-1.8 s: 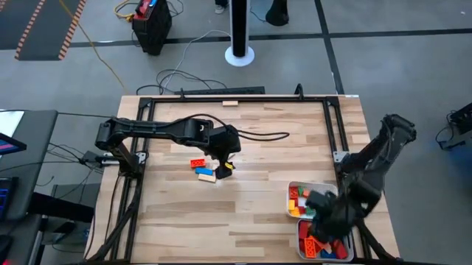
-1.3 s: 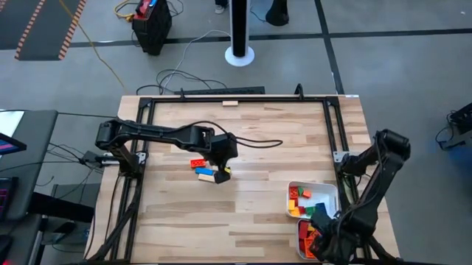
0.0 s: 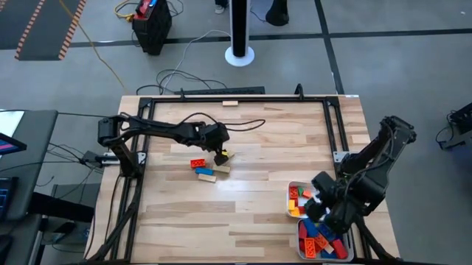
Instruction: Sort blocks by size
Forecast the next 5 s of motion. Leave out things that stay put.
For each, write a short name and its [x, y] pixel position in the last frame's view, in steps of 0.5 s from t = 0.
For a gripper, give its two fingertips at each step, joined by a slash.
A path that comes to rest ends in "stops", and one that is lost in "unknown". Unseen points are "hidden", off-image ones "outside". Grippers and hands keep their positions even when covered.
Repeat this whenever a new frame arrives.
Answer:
plain wooden block: [227, 157] [227, 157] [229, 154] [231, 152] [234, 150] [241, 150] [244, 150] [247, 150] [249, 149] hidden hidden
robot's left gripper: [222, 143]/[227, 154] [223, 147]/[228, 158] [227, 150]/[230, 162] [226, 155]/[228, 159] [236, 149]/[237, 153] [241, 147]/[242, 153] [241, 145]/[242, 151] [243, 147]/[244, 153] [244, 145]/[245, 153] [235, 137]/[240, 151] [226, 147]/[231, 158]
robot's right gripper: [306, 205]/[317, 196] [297, 189]/[308, 180] [295, 188]/[306, 179] [296, 188]/[307, 179] [283, 179]/[292, 171] [253, 152]/[263, 148] [244, 151]/[254, 147] [242, 150]/[251, 146] [243, 149]/[246, 147] [276, 182]/[277, 179] [337, 234]/[338, 231]

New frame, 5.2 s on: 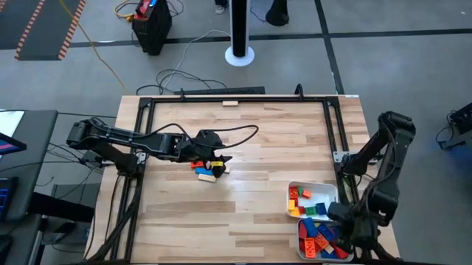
plain wooden block: [221, 169] [221, 169] [221, 170] [225, 168] [235, 164] [257, 155] [267, 159] [269, 161] [270, 160] [286, 182] hidden
robot's left gripper: [226, 147]/[232, 157] [216, 152]/[222, 162] [212, 161]/[215, 172] [218, 165]/[218, 175] [223, 171]/[223, 175] [255, 155]/[255, 159] [265, 163]/[265, 168] [267, 164]/[267, 169] [268, 164]/[267, 169] [254, 162]/[258, 176] [229, 175]/[235, 186]
robot's right gripper: [341, 238]/[343, 235] [339, 238]/[345, 227] [327, 218]/[334, 209] [311, 203]/[318, 195] [309, 203]/[315, 195] [283, 177]/[288, 169] [270, 168]/[275, 155] [259, 159]/[265, 146] [256, 161]/[258, 155] [275, 186]/[275, 180] [317, 233]/[319, 228]

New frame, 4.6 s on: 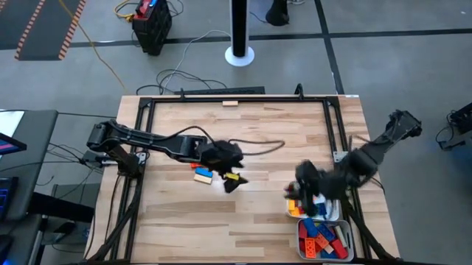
plain wooden block: [291, 190] hidden hidden [328, 235] stops
robot's left gripper: [245, 166]/[249, 180] [229, 174]/[235, 186] [229, 177]/[233, 189] [211, 176]/[211, 190] [203, 172]/[201, 185] [201, 177]/[200, 187] [198, 185]/[196, 194] [193, 184]/[191, 193] [198, 180]/[196, 189] [197, 179]/[195, 187] [201, 164]/[202, 173]
robot's right gripper: [284, 196]/[284, 191] [323, 236]/[325, 231] [328, 240]/[333, 232] [333, 231]/[341, 222] [319, 219]/[326, 210] [316, 217]/[324, 209] stops

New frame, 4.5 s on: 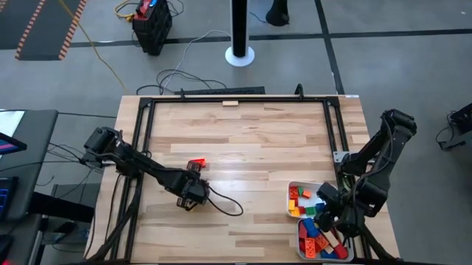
plain wooden block: hidden hidden hidden hidden hidden hidden [238, 187] [264, 180] [272, 177] [274, 174] [276, 172]
robot's left gripper: [197, 179]/[195, 187] [201, 164]/[202, 173] [199, 172]/[199, 181] [196, 181]/[196, 190] [198, 190]/[196, 199] [198, 195]/[196, 200] [224, 190]/[224, 194] [266, 180]/[266, 185] [272, 181]/[272, 186] [274, 178]/[273, 183] [274, 167]/[274, 178]
robot's right gripper: [315, 218]/[323, 210] [315, 218]/[322, 210] [315, 219]/[322, 210] [315, 218]/[322, 209] [313, 217]/[321, 209] [312, 217]/[319, 209] [302, 215]/[308, 207] [285, 198]/[289, 186] [272, 184]/[275, 170] [265, 175]/[269, 163] [266, 179]/[267, 173]

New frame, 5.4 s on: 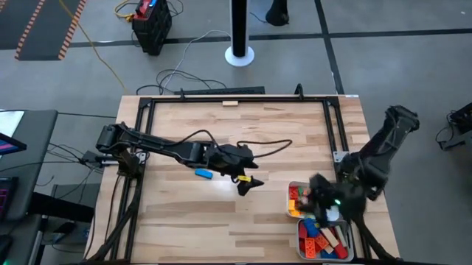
plain wooden block: [302, 201] hidden [332, 247] stops
light blue long block: [204, 174] [204, 174] [204, 174] hidden hidden [232, 176] [252, 176] [266, 174] [263, 167] [263, 159] [265, 162]
robot's left gripper: [259, 166]/[264, 181] [237, 165]/[242, 179] [228, 168]/[228, 184] [206, 169]/[202, 183] [206, 175]/[205, 180] [232, 175]/[232, 179] [266, 172]/[266, 176] [270, 174]/[269, 178] [264, 165]/[263, 169] [266, 156]/[265, 161] [266, 157]/[266, 162]
robot's right gripper: [295, 207]/[295, 202] [327, 240]/[330, 235] [331, 244]/[336, 238] [334, 222]/[339, 218] [327, 217]/[330, 212] [305, 204]/[308, 199] [284, 186]/[290, 173] [269, 169]/[275, 155] [274, 177]/[280, 163] [265, 174]/[273, 160] [254, 168]/[260, 154]

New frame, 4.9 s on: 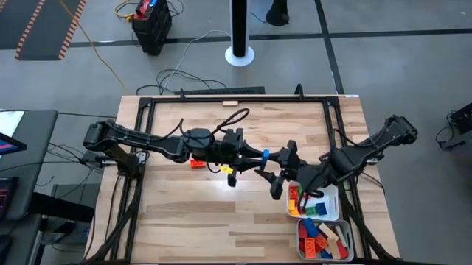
light blue long block: [264, 160] [270, 171] [276, 182] [305, 210] [332, 228] hidden hidden [319, 244] stops
red-orange toy brick: [198, 163] [198, 163] [198, 163] [198, 163] [198, 163] [198, 163] [198, 163] [198, 163] [198, 163] [201, 164] [223, 161]
robot's left gripper: [266, 157]/[266, 162] [266, 158]/[265, 163] [262, 152]/[263, 165] [246, 160]/[248, 171] [246, 150]/[250, 159] [243, 152]/[248, 162] [223, 159]/[226, 170] [204, 166]/[205, 176] [195, 158]/[195, 169] [196, 162]/[196, 168] [210, 163]/[211, 167]
robot's right gripper: [255, 170]/[262, 156] [253, 167]/[257, 156] [259, 170]/[262, 164] [305, 222]/[307, 216] [336, 247]/[339, 241] [334, 249]/[339, 238] [338, 243]/[345, 230] [329, 221]/[338, 211] [311, 213]/[320, 203] [302, 207]/[310, 196] [292, 203]/[299, 191]

